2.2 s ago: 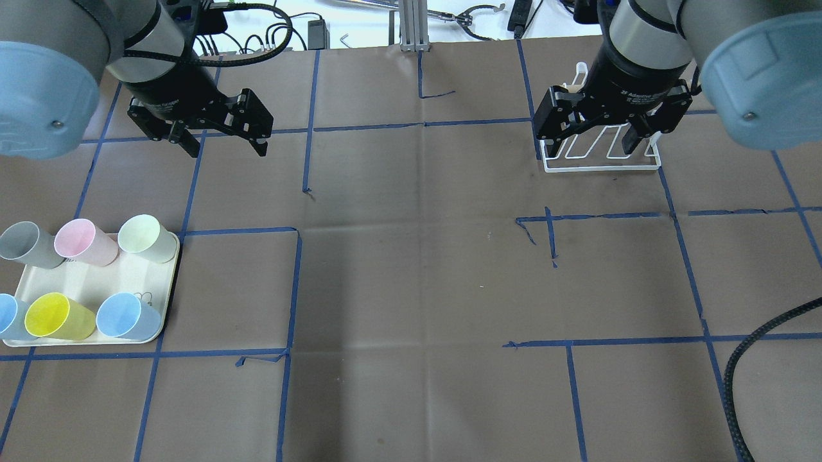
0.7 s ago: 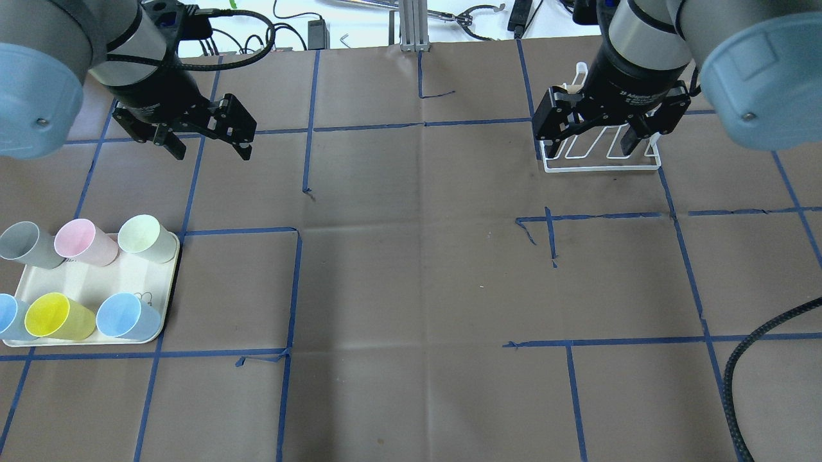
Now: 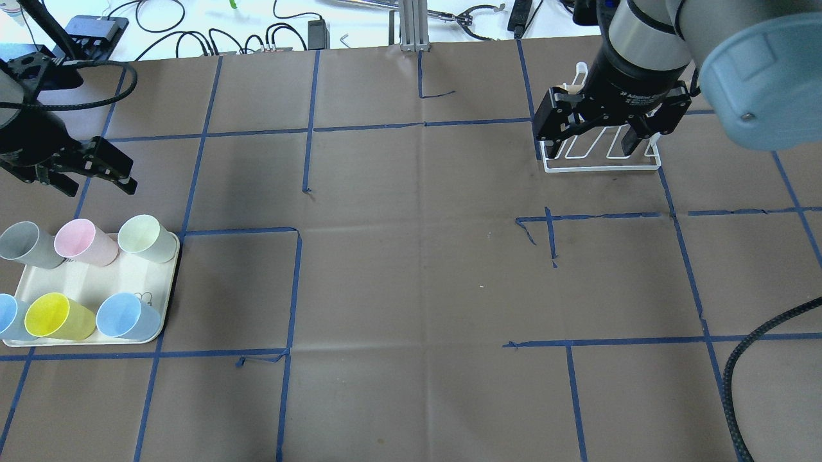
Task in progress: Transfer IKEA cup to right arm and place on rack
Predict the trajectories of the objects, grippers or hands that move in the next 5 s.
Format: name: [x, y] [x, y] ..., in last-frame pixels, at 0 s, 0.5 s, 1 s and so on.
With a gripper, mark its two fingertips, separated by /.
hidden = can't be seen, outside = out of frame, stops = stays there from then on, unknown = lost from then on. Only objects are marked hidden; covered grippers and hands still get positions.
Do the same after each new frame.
white plastic cup: [148, 240] [148, 240] [148, 240] [148, 240] [147, 240] [141, 238] [120, 213] [116, 157] [206, 101] [283, 76] [341, 98]
robot's left gripper: [78, 191]/[133, 189] [84, 216]/[136, 213] [119, 239]/[167, 236] [134, 243]/[179, 240] [139, 241]/[174, 239] [154, 237]/[158, 237] [126, 215]/[127, 215] [126, 149]/[128, 149] [217, 94]/[218, 94] [290, 54]/[291, 54] [343, 111]/[344, 112]
robot's right gripper: [552, 154]/[620, 151] [549, 156]/[617, 154] [527, 136]/[589, 136] [482, 107]/[536, 118] [455, 96]/[498, 125] [454, 93]/[483, 135] [475, 90]/[484, 144] [483, 89]/[488, 144] [483, 90]/[488, 145] [484, 94]/[486, 151] [486, 96]/[479, 156]

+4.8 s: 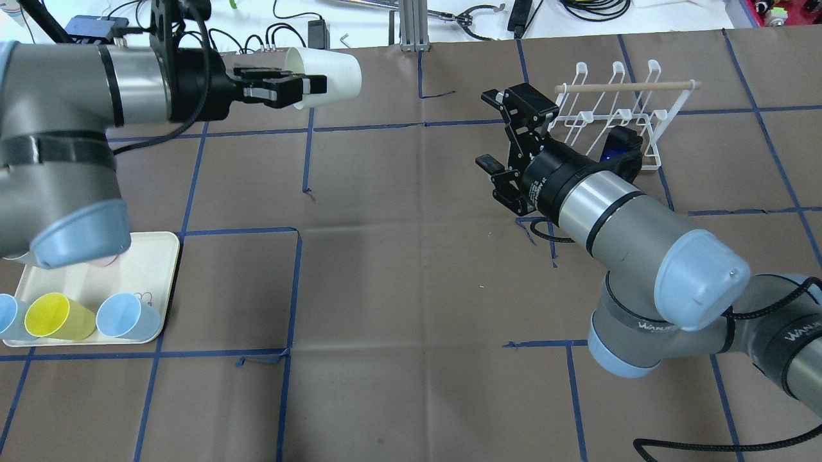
white plastic cup: [324, 77] [363, 120] [394, 125] [403, 127] [409, 129] [410, 130] [409, 130] [409, 130] [408, 130] [407, 129] [407, 118]
robot's left gripper: [326, 83]/[326, 84] [367, 135]/[368, 136] [400, 142]/[400, 143] [406, 141]/[407, 142] [412, 145]/[412, 146] [412, 145]/[413, 146] [412, 145]/[413, 146] [411, 144]/[412, 145] [411, 143]/[412, 144] [397, 131]/[410, 141] [372, 123]/[405, 142]
robot's right gripper: [487, 96]/[481, 155] [478, 100]/[471, 160] [451, 119]/[446, 177] [442, 106]/[437, 165] [428, 97]/[427, 155] [424, 93]/[426, 149] [419, 97]/[423, 152] [410, 98]/[415, 151] [407, 103]/[412, 143] [406, 102]/[411, 143] [407, 94]/[411, 134]

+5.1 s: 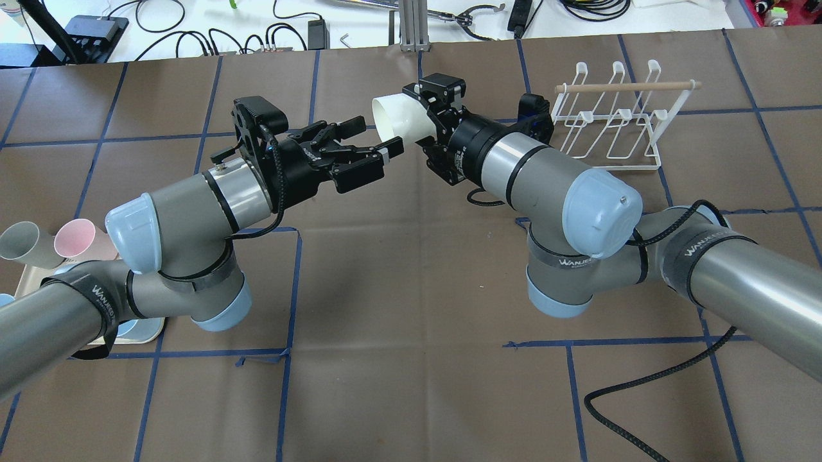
white plastic cup: [407, 117] [464, 82] [520, 47] [567, 24] [591, 27] [593, 42] [589, 59] [579, 91] stops
robot's left gripper: [367, 122]/[402, 142] [321, 112]/[355, 125] [268, 86]/[307, 82] [239, 81]/[286, 67] [203, 113]/[260, 103] [177, 150]/[241, 145] [119, 228]/[185, 224] [65, 301]/[126, 298] [61, 313]/[119, 313] [106, 315]/[156, 314] [116, 317]/[165, 317]
robot's right gripper: [409, 90]/[413, 131] [457, 46]/[465, 85] [523, 2]/[546, 29] outside [576, 11]/[612, 8] [578, 29]/[612, 26] [573, 43]/[607, 41] [567, 46]/[613, 43] [568, 37]/[616, 34] [571, 5]/[622, 1] outside

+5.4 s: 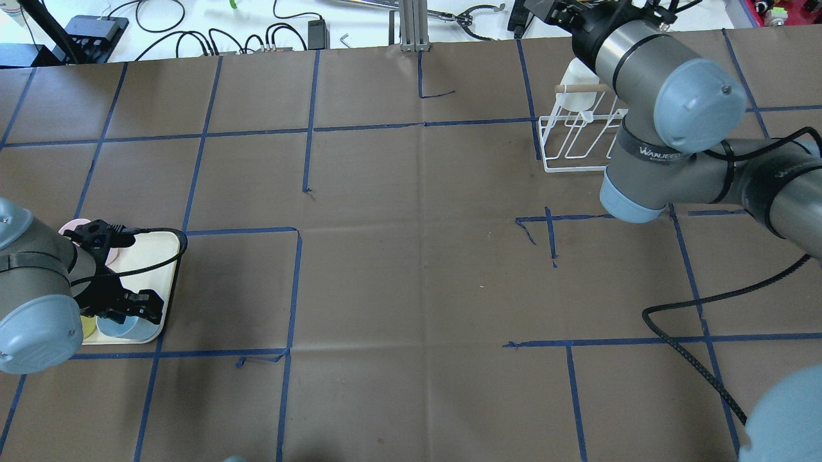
light blue plastic cup: [128, 317] [109, 305] [82, 257] [50, 175] [146, 114] [228, 68] [286, 66] [331, 96] [348, 116] [362, 120] [364, 126]
robot's left gripper: [119, 317]/[160, 317] [133, 314]/[137, 314] [79, 265]/[80, 265] [66, 170]/[68, 170] [162, 110]/[163, 110] [226, 61]/[227, 61] [289, 71]/[290, 71] [333, 110]/[334, 111] [349, 131]/[349, 132] [364, 136]/[365, 137] [367, 146]/[368, 147]
robot's right gripper: outside/[581, 9] [527, 1]/[561, 39] [501, 37]/[522, 85] [488, 51]/[496, 106] [494, 58]/[491, 116] [496, 63]/[489, 122] [493, 72]/[487, 131] [481, 81]/[474, 141] [454, 87]/[446, 148] [429, 99]/[423, 160] [412, 97]/[408, 159]

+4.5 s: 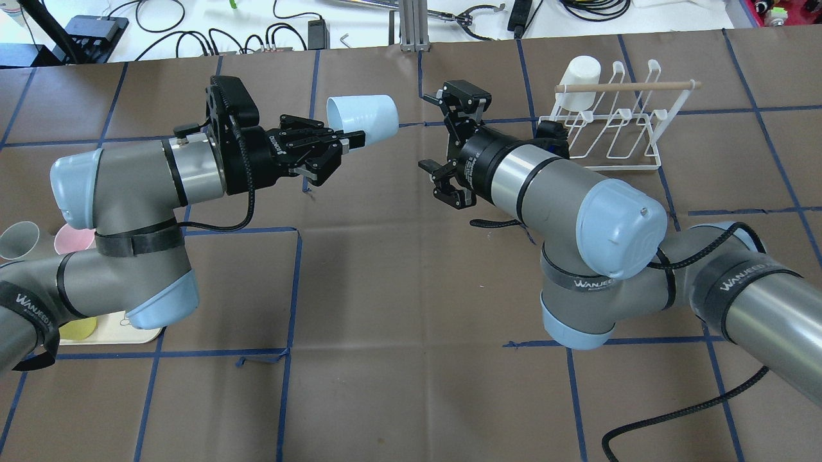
light blue plastic cup: [362, 119] [364, 126] [366, 131] [366, 131] [366, 131] [365, 131] [365, 131] [364, 131] [363, 131] [378, 121] [400, 105]
robot's left gripper: [364, 135]/[365, 136] [367, 146]/[368, 147] [367, 147]/[368, 148] [368, 147]/[368, 148] [367, 146]/[368, 147] [367, 146]/[368, 147] [367, 146]/[368, 147] [367, 145]/[368, 147] [358, 136]/[373, 151] [323, 125]/[353, 148] [255, 105]/[288, 117]
robot's right gripper: [430, 99]/[424, 159] [413, 98]/[409, 160] [398, 98]/[399, 158] [385, 106]/[389, 165] [372, 103]/[377, 162] [367, 96]/[372, 154] [366, 98]/[371, 153] [363, 104]/[367, 148] [363, 105]/[367, 148] [363, 105]/[368, 147] [395, 81]/[400, 122]

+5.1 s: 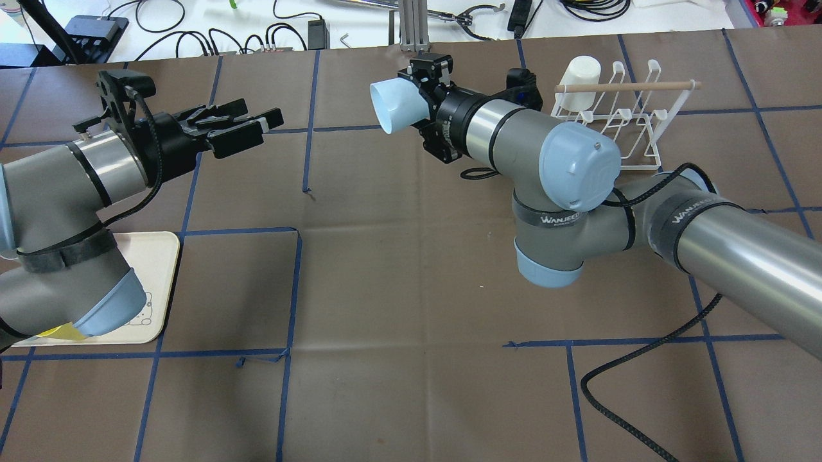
light blue plastic cup: [403, 103] [478, 68] [552, 37] [623, 9] [652, 14] [663, 24] [664, 38] [655, 57] [645, 82] stops
robot's left gripper: [247, 103]/[281, 112] [209, 77]/[249, 67] [191, 97]/[242, 79] [176, 145]/[239, 137] [179, 161]/[243, 153] [180, 161]/[244, 151] [190, 161]/[254, 153] [188, 156]/[252, 148] stops
robot's right gripper: [405, 74]/[411, 115] [476, 39]/[489, 75] outside/[580, 25] outside outside [648, 10]/[683, 10] [647, 28]/[681, 29] [641, 45]/[674, 46] [638, 46]/[683, 47] [652, 18]/[700, 18] outside

